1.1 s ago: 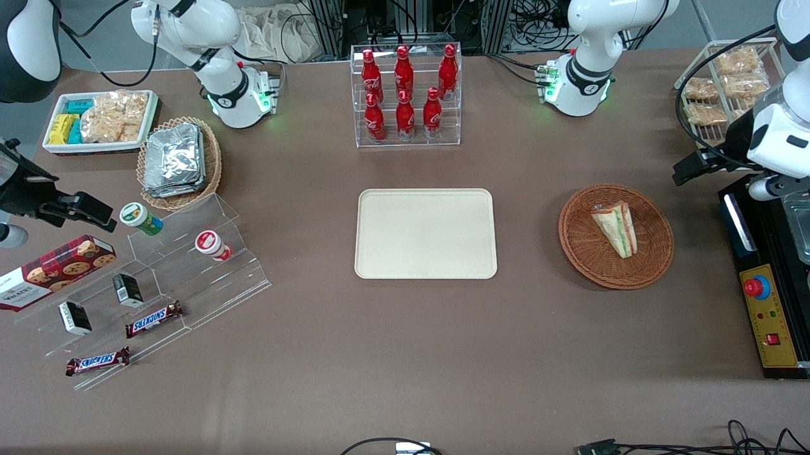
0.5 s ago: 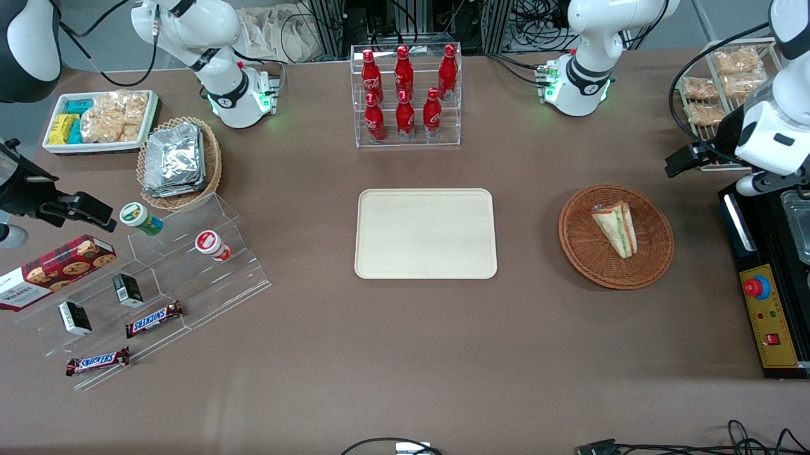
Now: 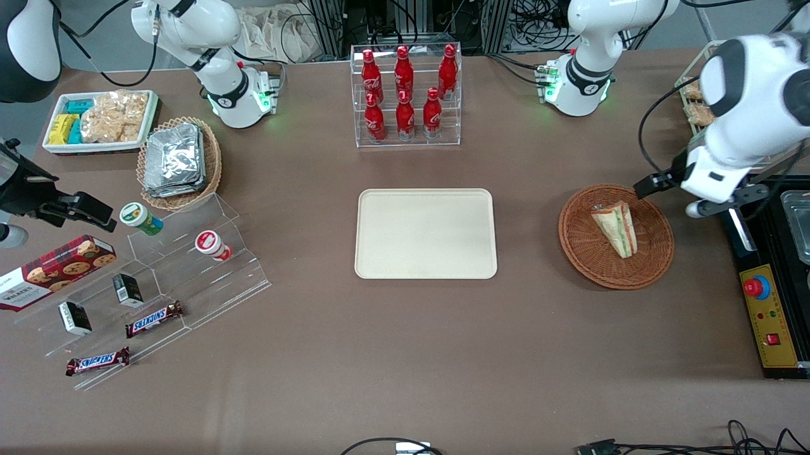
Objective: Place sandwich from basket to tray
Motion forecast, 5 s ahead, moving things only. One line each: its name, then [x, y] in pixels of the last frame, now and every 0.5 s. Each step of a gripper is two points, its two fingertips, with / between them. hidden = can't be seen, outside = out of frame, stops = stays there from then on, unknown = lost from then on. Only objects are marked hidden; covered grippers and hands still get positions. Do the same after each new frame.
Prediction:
wrapped triangular sandwich: [616, 227] [616, 227] [616, 227] [620, 226] [644, 210] [657, 177] [540, 181] [492, 196] [488, 223] [484, 241] [481, 245]
gripper: [639, 195]/[678, 183] [610, 215]/[642, 204] [596, 221]/[624, 211] [604, 220]/[615, 216] [639, 195]/[646, 192] [656, 156]/[665, 154] [501, 145]/[512, 144] [480, 164]/[490, 164] [475, 197]/[483, 198] [478, 220]/[485, 221] [475, 230]/[481, 231]

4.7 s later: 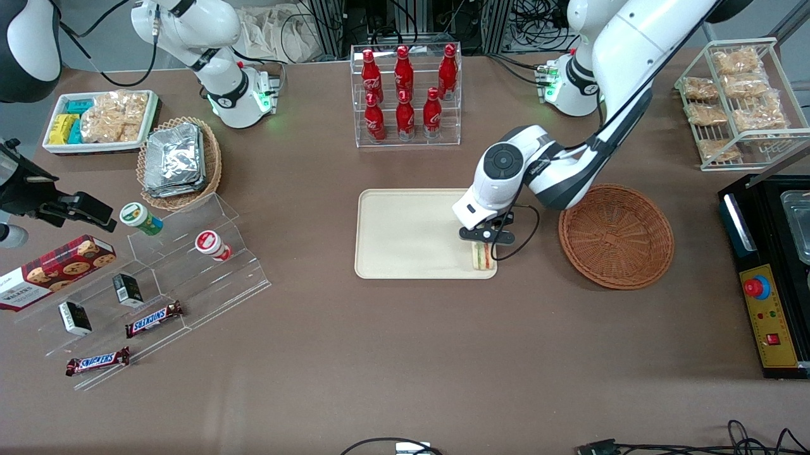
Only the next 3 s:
gripper: [478, 227]/[484, 227] [473, 231]/[481, 231] [470, 230]/[495, 231] [494, 219]/[532, 214] [604, 205]/[649, 195] [688, 190]/[734, 180] [681, 181]/[730, 172]

